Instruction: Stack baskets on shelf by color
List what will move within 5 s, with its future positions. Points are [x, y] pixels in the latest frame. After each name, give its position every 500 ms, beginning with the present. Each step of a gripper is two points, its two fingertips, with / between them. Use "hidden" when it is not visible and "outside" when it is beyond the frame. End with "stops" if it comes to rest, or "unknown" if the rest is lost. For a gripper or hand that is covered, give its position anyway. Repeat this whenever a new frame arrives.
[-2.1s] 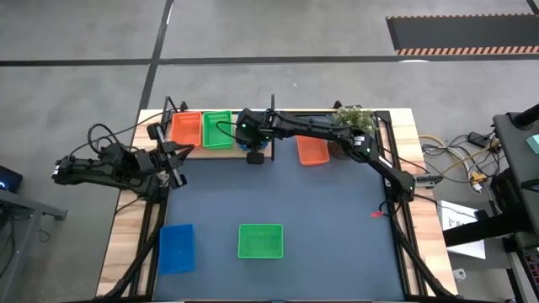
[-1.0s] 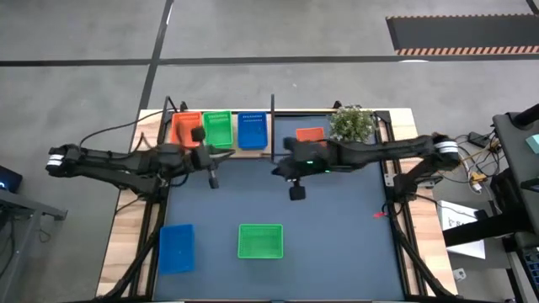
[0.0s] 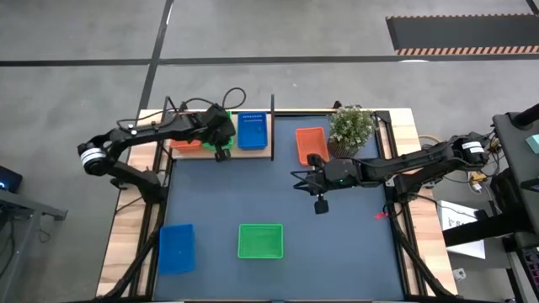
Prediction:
green plastic basket: [260, 241] [260, 241] [260, 241] [260, 241] [260, 241] [260, 241] [260, 241] [262, 236] [258, 204] [235, 154] [217, 124]
robot's left gripper: [230, 139]/[230, 139] [228, 139]/[228, 139] [229, 149]/[229, 149] [242, 202]/[242, 202] [240, 225]/[240, 225] [240, 229]/[232, 233] [246, 239]/[237, 242] [245, 242]/[243, 242] [247, 221]/[247, 221] [229, 169]/[229, 169] [214, 139]/[214, 139]

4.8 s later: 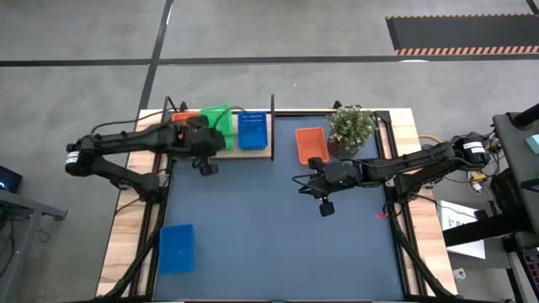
robot's left gripper: [217, 144]/[217, 144] [219, 139]/[219, 139] [220, 142]/[220, 142] [220, 140]/[220, 144] [220, 142]/[220, 146] [221, 150]/[221, 154] [211, 152]/[211, 156] [209, 148]/[210, 152] [219, 182]/[220, 186] [191, 251]/[191, 256] [184, 269]/[184, 275]

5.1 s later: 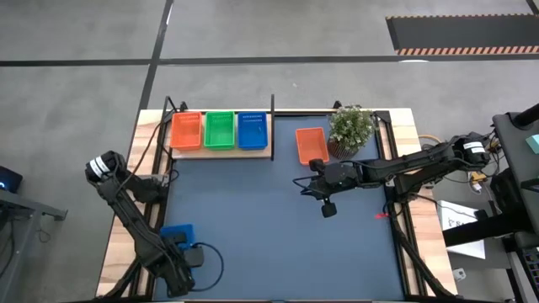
blue plastic basket: [177, 248] [177, 248] [178, 247] [185, 242] [199, 225] [229, 179] [240, 136] [246, 124] [249, 121] stops
robot's left gripper: [183, 269]/[183, 275] [180, 269]/[179, 283] [182, 270]/[181, 277] [187, 272]/[187, 272] [206, 248]/[206, 248] [233, 204]/[233, 204] [242, 156]/[242, 156] [250, 138]/[250, 138] [253, 139]/[253, 139] stops

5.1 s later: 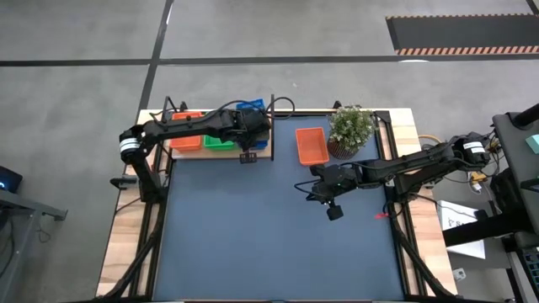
robot's left gripper: [255, 138]/[255, 138] [255, 138]/[255, 138] [254, 138]/[254, 138] [254, 139]/[254, 139] [254, 139]/[254, 140] [254, 136]/[255, 141] [266, 121]/[266, 122] [262, 122]/[263, 122] [261, 131]/[261, 132] [256, 152]/[256, 152] [246, 149]/[246, 149]
robot's right gripper: [306, 200]/[306, 200] [306, 200]/[306, 200] [306, 200]/[306, 200] [306, 200]/[306, 200] [306, 200]/[306, 200] [306, 200]/[306, 200] [306, 200]/[306, 200] [306, 200]/[306, 200] [306, 200]/[306, 200] [304, 195]/[304, 195] [303, 167]/[304, 167]

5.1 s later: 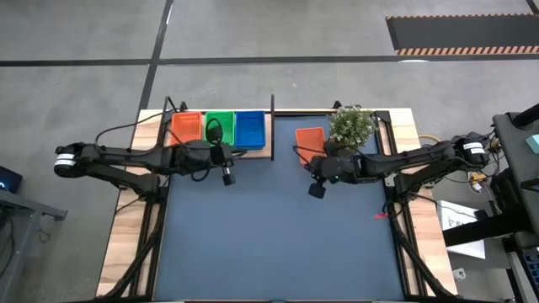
orange plastic basket: [312, 146] [312, 146] [312, 146] [309, 150] [306, 153] [294, 162] [277, 175] [263, 185] stops
robot's left gripper: [246, 149]/[246, 149] [247, 150]/[247, 150] [247, 150]/[247, 150] [247, 150]/[247, 150] [247, 150]/[247, 150] [247, 150]/[247, 150] [248, 149]/[248, 149] [248, 153]/[248, 154] [251, 163]/[251, 163] [262, 192]/[262, 192] [266, 209]/[266, 210]
robot's right gripper: [303, 167]/[304, 166] [316, 172]/[317, 165] [315, 175]/[315, 168] [312, 166]/[312, 159] [309, 168]/[309, 167] [295, 185]/[295, 184] [273, 204]/[273, 204] [260, 207]/[259, 201] [275, 202]/[273, 196] [288, 189]/[288, 186] [296, 181]/[296, 179]

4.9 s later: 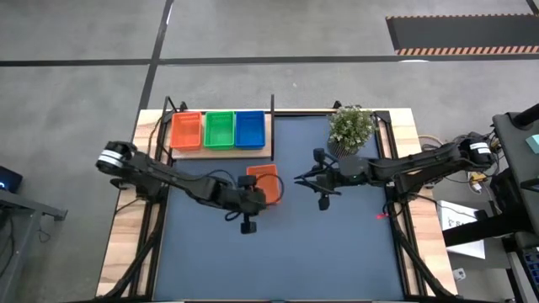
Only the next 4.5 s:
orange plastic basket: [264, 185] [264, 185] [264, 185] [264, 184] [264, 183] [242, 171] [204, 137] [184, 125] stops
robot's left gripper: [267, 207]/[267, 207] [270, 208]/[269, 214] [273, 201]/[273, 210] [274, 200]/[274, 206] [270, 202]/[270, 202] [244, 195]/[244, 195] [207, 157]/[207, 157] [191, 143]/[191, 143] stops

